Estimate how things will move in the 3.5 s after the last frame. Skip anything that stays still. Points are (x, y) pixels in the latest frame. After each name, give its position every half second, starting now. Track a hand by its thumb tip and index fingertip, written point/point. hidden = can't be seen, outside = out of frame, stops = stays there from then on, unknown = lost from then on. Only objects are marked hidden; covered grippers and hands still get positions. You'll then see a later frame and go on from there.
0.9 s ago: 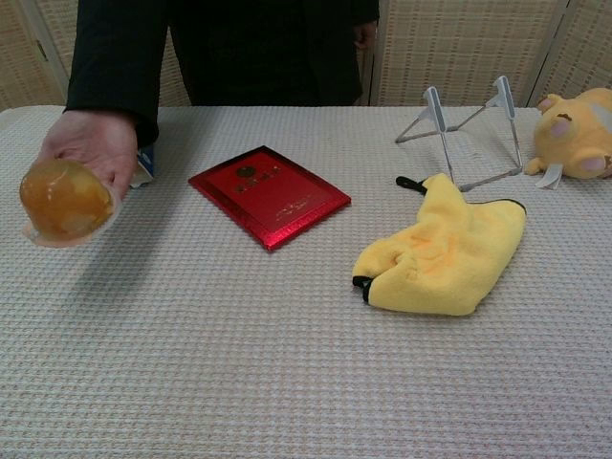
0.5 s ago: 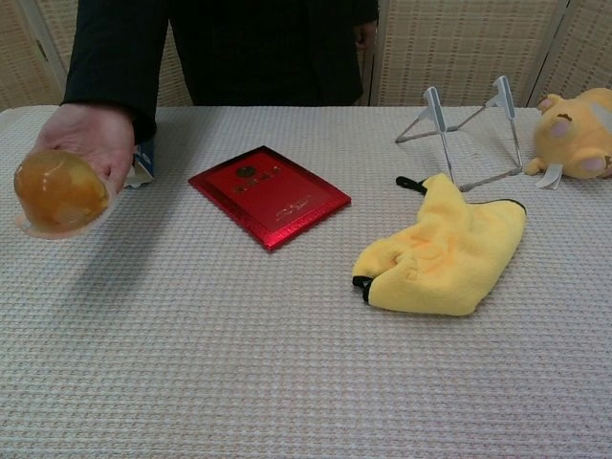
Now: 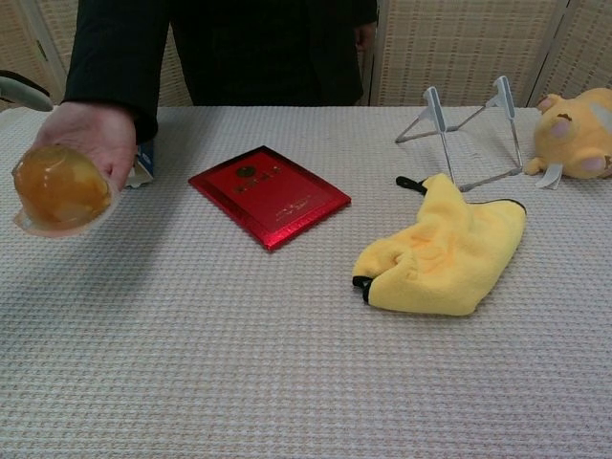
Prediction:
orange jelly cup: (64, 190) (76, 190) (103, 196) (119, 167) (55, 163) (64, 228) (80, 276) (95, 289)
left robot hand: (0, 201)/(51, 108) (41, 223)/(102, 155) (72, 228)/(129, 164) (98, 197)/(139, 137) (29, 189)/(76, 122) (38, 251)/(82, 190) (34, 284)/(81, 210) (21, 278)/(76, 179)
outstretched human hand (left in image): (15, 173)/(47, 204) (20, 171)/(57, 205) (36, 179)/(79, 208) (57, 177)/(99, 203) (53, 173)/(88, 201) (62, 177)/(103, 203) (69, 177)/(111, 203) (71, 175)/(111, 202)

